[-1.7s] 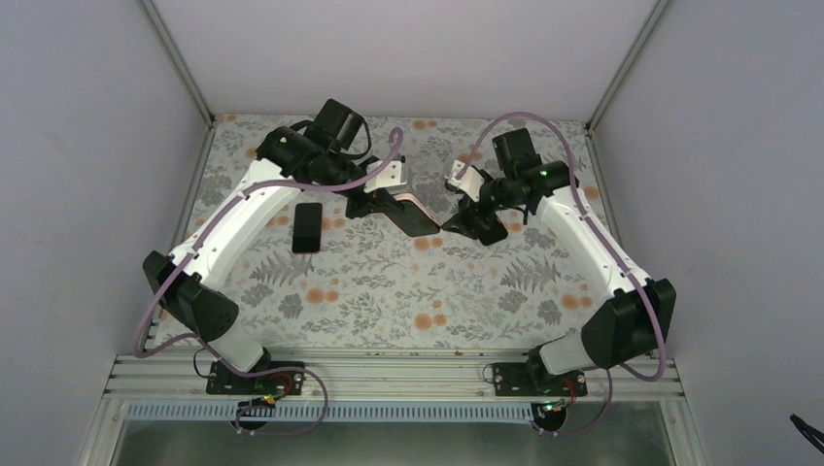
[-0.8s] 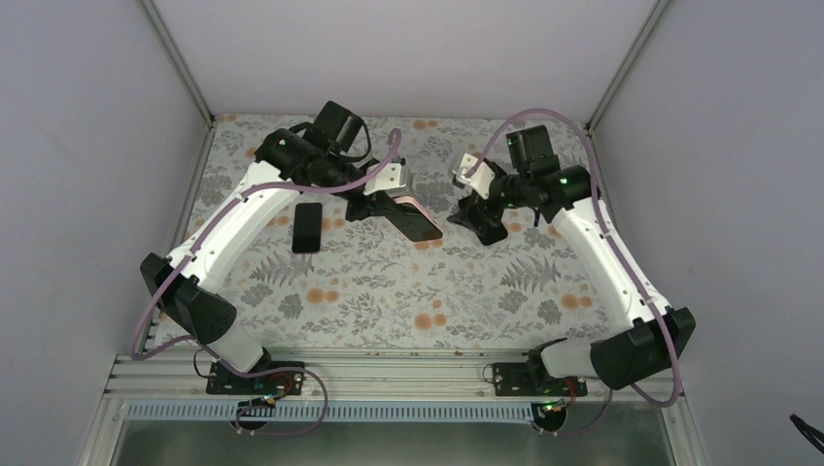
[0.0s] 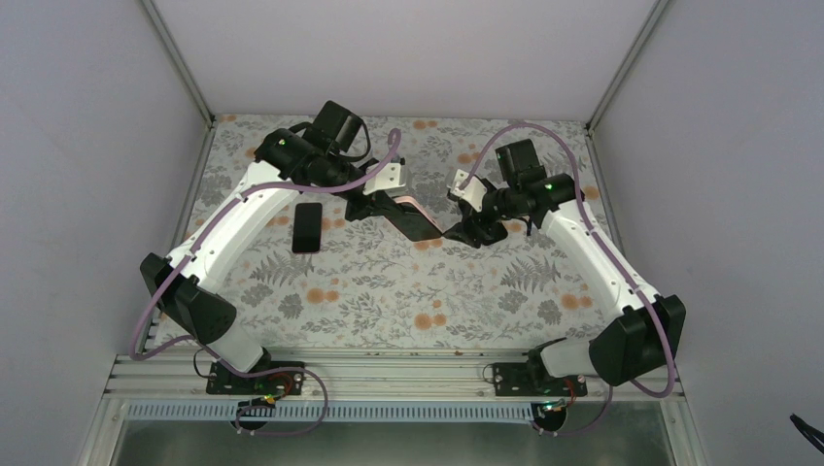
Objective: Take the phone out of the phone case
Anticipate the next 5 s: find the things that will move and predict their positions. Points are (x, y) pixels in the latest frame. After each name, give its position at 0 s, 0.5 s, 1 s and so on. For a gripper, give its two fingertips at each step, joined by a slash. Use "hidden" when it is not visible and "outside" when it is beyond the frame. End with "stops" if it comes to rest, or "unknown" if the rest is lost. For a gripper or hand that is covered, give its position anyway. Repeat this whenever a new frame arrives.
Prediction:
black phone: (413, 219) (411, 216) (408, 211) (405, 203) (401, 183) (405, 175) (430, 113) (435, 64) (434, 76) stops
pink phone case: (413, 218) (411, 215) (408, 210) (405, 203) (401, 182) (405, 174) (431, 113) (435, 64) (435, 76) stops
robot's left gripper: (403, 209)/(403, 213) (402, 208)/(401, 212) (400, 205)/(400, 209) (400, 197)/(400, 201) (413, 160)/(413, 163) (410, 130)/(411, 165) (353, 85)/(383, 142) (427, 128)/(445, 169) (428, 126)/(450, 148) (410, 115)/(434, 127) (407, 108)/(429, 119)
robot's right gripper: (444, 235)/(455, 200) (442, 232)/(455, 197) (440, 225)/(454, 191) (420, 221)/(423, 186) (399, 206)/(395, 195) (412, 199)/(412, 197) (436, 140)/(437, 138) (434, 91)/(436, 91) (434, 97)/(436, 97) (432, 112)/(434, 112) (430, 110)/(432, 110)

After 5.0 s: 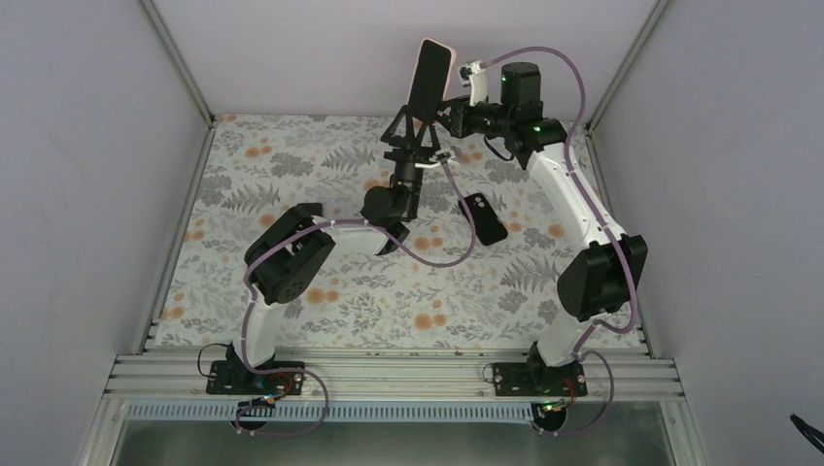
black phone: (431, 81) (430, 82) (433, 77) (446, 68) (457, 62) (448, 69) (441, 80) (422, 85) (390, 91) (380, 148) (379, 186)
pink phone case: (431, 81) (431, 82) (434, 77) (447, 68) (459, 61) (450, 69) (442, 80) (439, 97) (452, 118) (467, 134) (499, 146)
robot's left gripper: (408, 108)/(429, 119) (406, 115)/(428, 127) (410, 106)/(433, 116) (439, 103)/(448, 107) (449, 92)/(456, 94) (442, 103)/(445, 105) (434, 114)/(436, 116) (432, 125)/(433, 127) (404, 109)/(406, 110) (410, 168)/(411, 169) (409, 199)/(409, 200)
robot's right gripper: (430, 110)/(432, 109) (430, 112)/(432, 111) (430, 107)/(432, 107) (444, 103)/(446, 102) (455, 93)/(457, 92) (444, 104)/(446, 103) (437, 115)/(438, 114) (436, 123)/(438, 123) (453, 144)/(455, 143) (471, 160)/(473, 160) (506, 171)/(508, 171)

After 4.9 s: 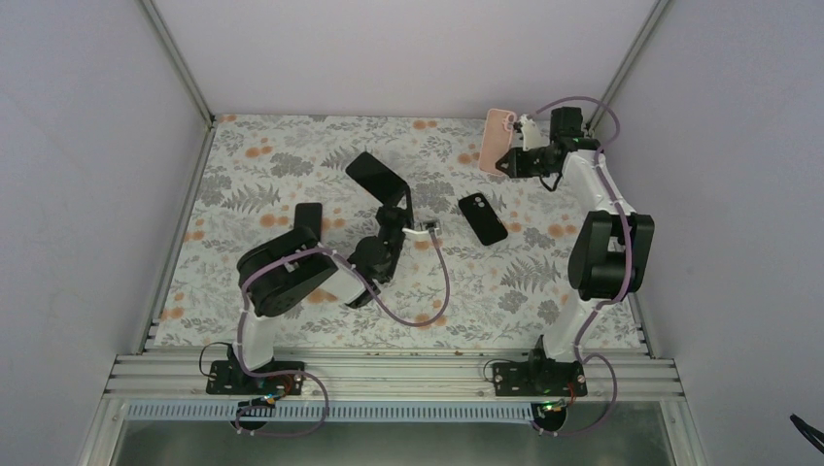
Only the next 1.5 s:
black phone: (377, 179) (385, 216) (389, 234) (390, 234)
pink phone case: (497, 142) (510, 165) (522, 196) (527, 215)
robot's left gripper: (408, 187)/(408, 188) (423, 219)/(421, 232) (446, 168)/(456, 192) (400, 130)/(416, 173)
robot's right gripper: (498, 166)/(500, 166) (517, 191)/(519, 191) (529, 204)/(531, 204) (537, 246)/(571, 243)

